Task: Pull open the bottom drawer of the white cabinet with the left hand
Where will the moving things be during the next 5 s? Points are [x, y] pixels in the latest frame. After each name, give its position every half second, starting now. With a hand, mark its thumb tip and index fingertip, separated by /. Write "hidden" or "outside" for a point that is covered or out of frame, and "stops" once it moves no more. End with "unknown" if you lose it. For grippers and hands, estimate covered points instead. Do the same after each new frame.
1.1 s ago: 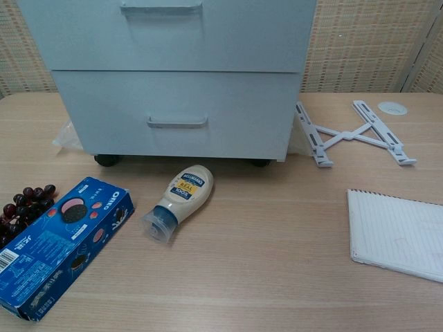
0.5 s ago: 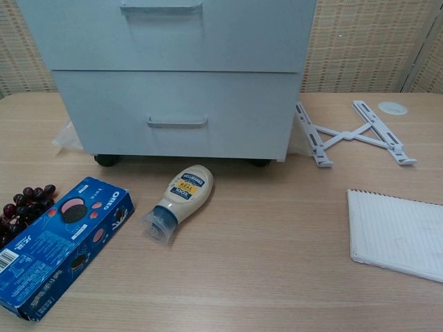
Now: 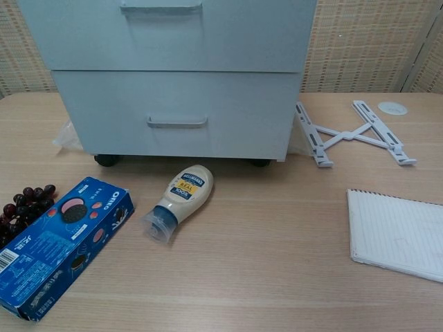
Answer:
white cabinet drawer with handle: [180, 114] [180, 114] [180, 114] [180, 114] [180, 114] [180, 114] [178, 118] [175, 125] [173, 130] [171, 136] [171, 141]
left robot hand: outside [62, 117]/[109, 105] [92, 125]/[141, 100] [121, 139]/[161, 120] [127, 136]/[164, 122] [132, 134]/[166, 122] [132, 139]/[166, 129] [128, 148]/[165, 140] [123, 158]/[161, 149] [118, 170]/[158, 160] [113, 182]/[156, 170]

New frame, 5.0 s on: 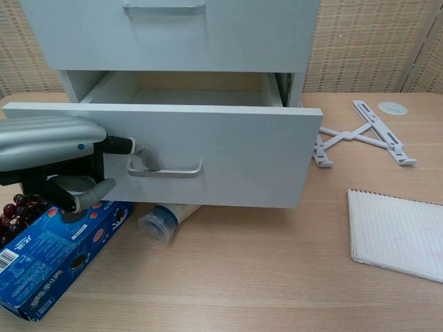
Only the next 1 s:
white cabinet drawer with handle: [171, 141] [174, 148] [175, 149]
left robot hand: [113, 182]/[156, 170] [104, 183]/[152, 173] [67, 162]/[116, 157]

